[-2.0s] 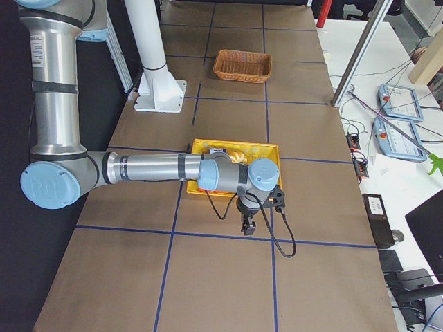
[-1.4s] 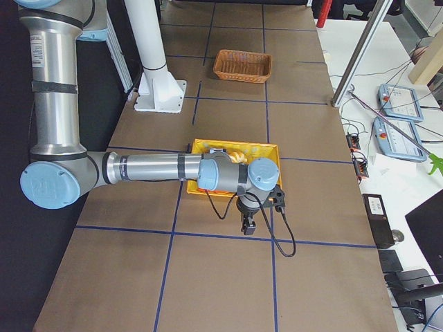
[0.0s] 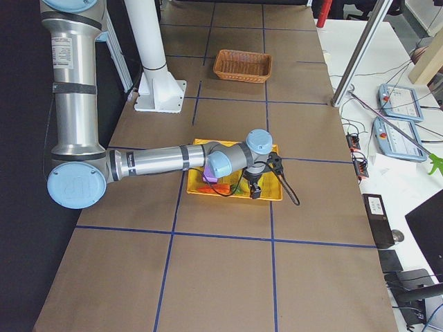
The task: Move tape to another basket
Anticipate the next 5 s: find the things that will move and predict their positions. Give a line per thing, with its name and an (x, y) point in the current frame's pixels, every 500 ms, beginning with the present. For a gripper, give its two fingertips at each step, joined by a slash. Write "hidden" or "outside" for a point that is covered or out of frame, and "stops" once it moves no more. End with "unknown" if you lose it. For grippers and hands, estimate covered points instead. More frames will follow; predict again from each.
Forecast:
yellow tape roll: (252, 187) (252, 187) (252, 187) (256, 164) (260, 140) (264, 116) (252, 84) (238, 51) (229, 35) (224, 29) (220, 27)
robot's left gripper: outside outside outside outside outside (257, 0)/(258, 3) (259, 12)/(262, 11) (248, 26)/(251, 20) (230, 29)/(235, 13) (223, 23)/(228, 4) (221, 22)/(227, 3)
robot's right gripper: (245, 178)/(252, 197) (249, 176)/(256, 191) (251, 180)/(259, 195) (253, 184)/(256, 191) (259, 169)/(261, 172) (260, 121)/(260, 125) (248, 79)/(247, 83) (234, 56)/(233, 60) (227, 44)/(226, 48) (222, 37)/(221, 41) (217, 36)/(216, 40)

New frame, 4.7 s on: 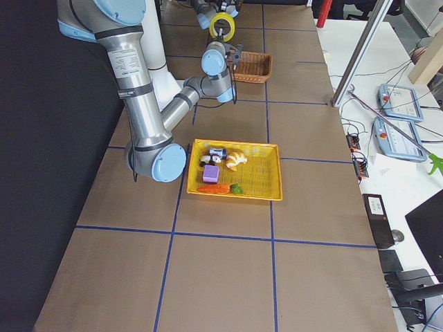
yellow tape roll: (222, 27) (219, 27) (216, 26) (215, 26) (215, 25) (221, 28) (232, 38) (242, 51) (245, 58) (242, 62) (239, 65)
robot's left gripper: (223, 23)/(228, 3) (220, 23)/(226, 3) (217, 25)/(223, 6) (216, 24)/(220, 12) (218, 19)/(218, 19) (223, 16)/(223, 16) (242, 43)/(242, 43) (252, 56)/(252, 56) (245, 63)/(245, 63) (241, 69)/(241, 69) (241, 70)/(242, 70)
robot's right gripper: (220, 36)/(219, 40) (216, 36)/(215, 40) (214, 36)/(213, 40) (212, 36)/(211, 40) (214, 31)/(210, 46) (214, 43)/(210, 62) (238, 73)/(232, 92) (255, 111)/(252, 131) (254, 127)/(253, 147) stops

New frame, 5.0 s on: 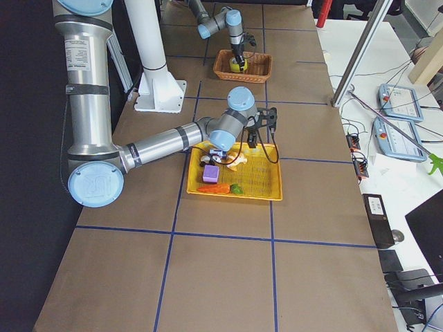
robot's left gripper: (242, 70)/(242, 70) (243, 67)/(244, 69) (258, 37)/(262, 42) (266, 3)/(266, 9) outside outside outside outside outside stops
robot's right gripper: (256, 125)/(255, 144) (258, 123)/(257, 142) (264, 125)/(263, 145) (264, 154)/(267, 176) (248, 184)/(252, 208) (241, 195)/(244, 219) (240, 196)/(243, 221) (239, 195)/(243, 220) (237, 195)/(241, 220) (236, 192)/(240, 217) (236, 191)/(240, 215)

